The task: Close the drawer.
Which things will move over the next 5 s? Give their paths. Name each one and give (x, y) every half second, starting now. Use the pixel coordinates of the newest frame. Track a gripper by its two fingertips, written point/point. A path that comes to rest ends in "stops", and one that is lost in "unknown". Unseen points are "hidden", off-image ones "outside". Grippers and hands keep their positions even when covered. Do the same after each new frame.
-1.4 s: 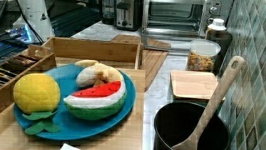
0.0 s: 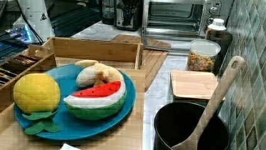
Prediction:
wooden drawer: (95, 58) (95, 58) (95, 58) (95, 58) (95, 58) (95, 58) (95, 58) (94, 62) (89, 74) hidden hidden
robot gripper: (124, 25)/(127, 26) (127, 25)/(129, 26) (129, 25)/(132, 25) (123, 30)/(125, 30) (109, 38)/(112, 38) (100, 45)/(102, 45) (103, 46)/(105, 46) (101, 50)/(104, 50) (95, 60)/(98, 60) (91, 66)/(94, 66) (89, 68)/(92, 68)

